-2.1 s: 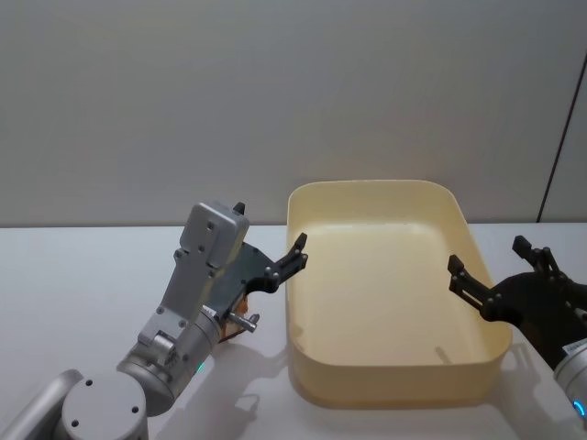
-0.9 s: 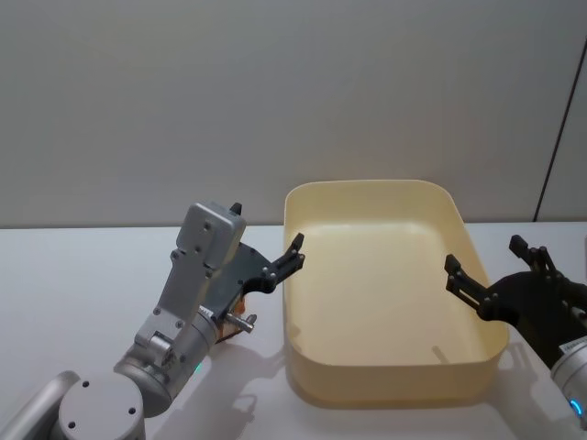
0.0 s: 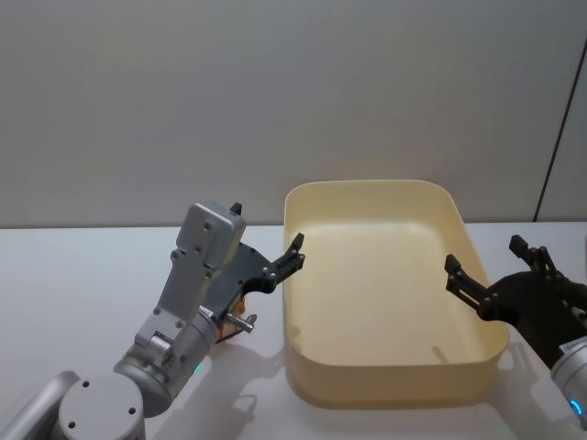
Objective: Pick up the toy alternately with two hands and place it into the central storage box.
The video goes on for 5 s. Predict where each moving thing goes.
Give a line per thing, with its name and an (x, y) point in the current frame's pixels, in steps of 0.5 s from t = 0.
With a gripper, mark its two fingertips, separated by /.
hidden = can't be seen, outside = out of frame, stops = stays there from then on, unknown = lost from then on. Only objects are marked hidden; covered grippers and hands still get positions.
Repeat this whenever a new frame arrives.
tan toy cow: hidden (548, 321) (548, 321) (548, 321) (548, 321) (548, 321) (547, 314) (530, 272) (502, 210) (423, 304) (393, 343)
robot's right gripper: (449, 260)/(510, 240) (469, 271)/(531, 250) (527, 302)/outside (553, 327)/outside (534, 328)/outside (524, 327)/(564, 317) (530, 324)/(550, 319) (535, 281)/(557, 276) (494, 210)/(515, 205) (422, 204)/(455, 193) (412, 205)/(465, 187)

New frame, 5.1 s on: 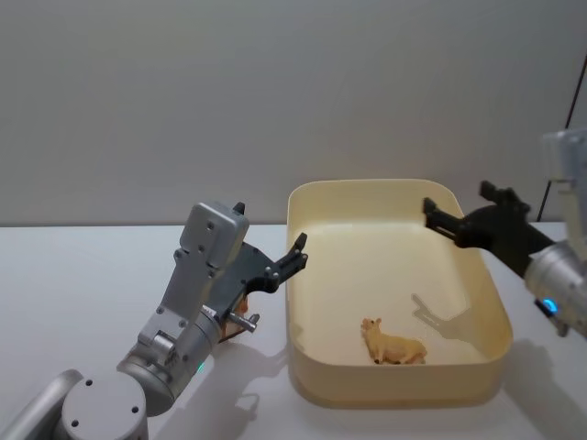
black toy panther: (571, 294) (571, 294) (571, 294) (571, 294) (571, 294) (571, 294) (571, 294) (567, 285) (561, 270) (507, 229) (416, 268)
robot's right gripper: (426, 203)/(480, 186) (493, 213)/(552, 200) (556, 242)/outside (582, 275)/outside (564, 293)/outside (545, 301)/outside (546, 301)/outside (556, 299)/(574, 294) (547, 272)/(565, 268) (498, 215)/(515, 210) (416, 199)/(438, 191)

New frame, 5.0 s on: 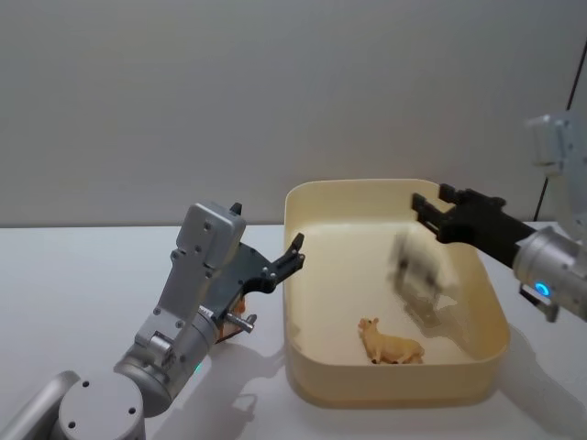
black toy panther: (416, 268) (415, 296) stops
orange toy tiger: (229, 307) (229, 307) (229, 307) (229, 307) (229, 307) (229, 307) (229, 307) (230, 304) (231, 297) (255, 273) (294, 238)
robot's left gripper: (236, 217)/(294, 246) (236, 217)/(294, 246) (236, 217)/(294, 246) (233, 223)/(290, 252) (217, 264)/(272, 289) (192, 303)/(245, 324) (190, 313)/(240, 333) (198, 315)/(239, 331) (210, 318)/(229, 325) (233, 281)/(249, 288) (273, 216)/(290, 224)
robot's right gripper: (416, 199)/(438, 191) (376, 200)/(418, 183) (422, 197)/(472, 181) (462, 198)/(514, 185) (473, 198)/(526, 186) (477, 198)/(530, 187) stops

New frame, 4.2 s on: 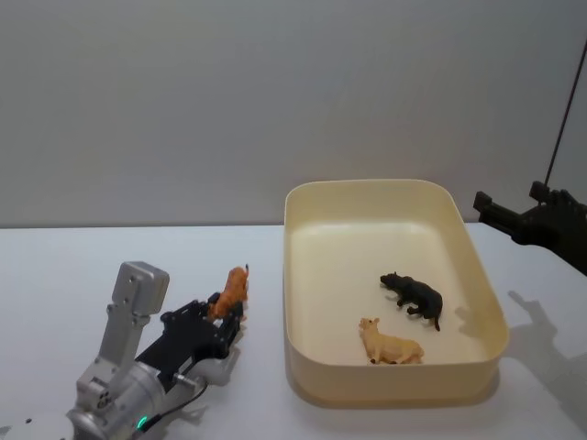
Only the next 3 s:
orange toy tiger: (231, 294) (270, 259) (310, 224) (343, 216) (348, 302) stops
robot's left gripper: (217, 309)/(233, 316) (248, 252)/(264, 259) (294, 202)/(310, 212) (332, 208)/(350, 222) (340, 211)/(374, 240) (342, 212)/(380, 245) (343, 213)/(381, 246)

